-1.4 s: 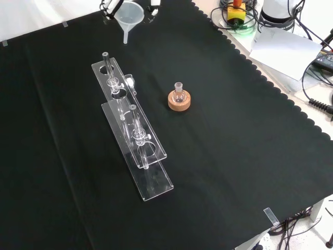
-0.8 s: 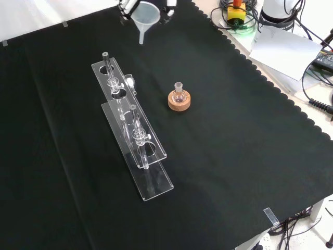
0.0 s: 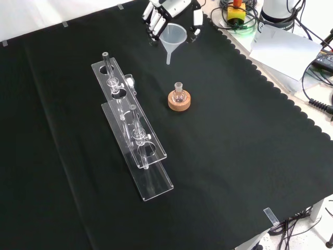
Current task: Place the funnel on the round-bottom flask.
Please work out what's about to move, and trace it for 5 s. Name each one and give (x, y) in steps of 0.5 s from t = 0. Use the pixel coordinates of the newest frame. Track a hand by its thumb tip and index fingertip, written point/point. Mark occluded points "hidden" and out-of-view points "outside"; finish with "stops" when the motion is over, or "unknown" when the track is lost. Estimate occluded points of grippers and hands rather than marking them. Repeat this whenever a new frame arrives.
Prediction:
translucent plastic funnel: (172, 39) (176, 49) (177, 55) (178, 60) (178, 62) (178, 63) (179, 65) (178, 68) (177, 70) stops
white five-fingered robot hand: (190, 40)/(156, 43) (192, 50)/(159, 54) (194, 56)/(162, 61) (195, 61)/(162, 67) (195, 63)/(162, 69) (195, 64)/(162, 70) (195, 66)/(163, 72) (194, 69)/(162, 74) (193, 70)/(161, 77) stops

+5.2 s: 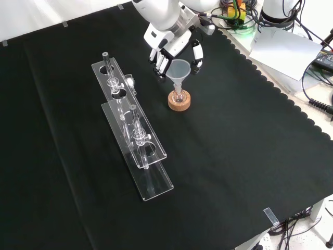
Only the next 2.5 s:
white five-fingered robot hand: (194, 72)/(162, 79) (195, 73)/(163, 80) (194, 74)/(158, 82) (194, 71)/(156, 77) (194, 67)/(154, 70) (195, 64)/(152, 66)

